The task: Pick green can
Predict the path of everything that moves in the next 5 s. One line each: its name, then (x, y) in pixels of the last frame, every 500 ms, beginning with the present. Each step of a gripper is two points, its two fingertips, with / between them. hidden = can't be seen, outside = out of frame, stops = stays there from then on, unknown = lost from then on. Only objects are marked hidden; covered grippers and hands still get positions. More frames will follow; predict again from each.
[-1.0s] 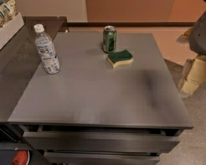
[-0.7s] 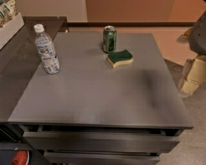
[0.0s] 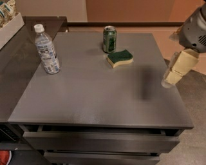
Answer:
robot gripper: (165, 85)/(170, 38) (150, 76)/(161, 36) (136, 68)/(151, 35) (129, 61)/(141, 33) (124, 56)/(134, 32) (115, 51)/(124, 30) (106, 45)/(114, 29) (100, 42)/(107, 29) (99, 43)/(106, 30) (103, 40)/(107, 33) (104, 38)/(107, 33)

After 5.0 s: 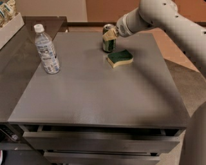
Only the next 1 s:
green soda can: (109, 38) (107, 31) (105, 22)
robot gripper: (104, 38)/(107, 33) (102, 32)/(105, 26) (100, 23)/(104, 17)

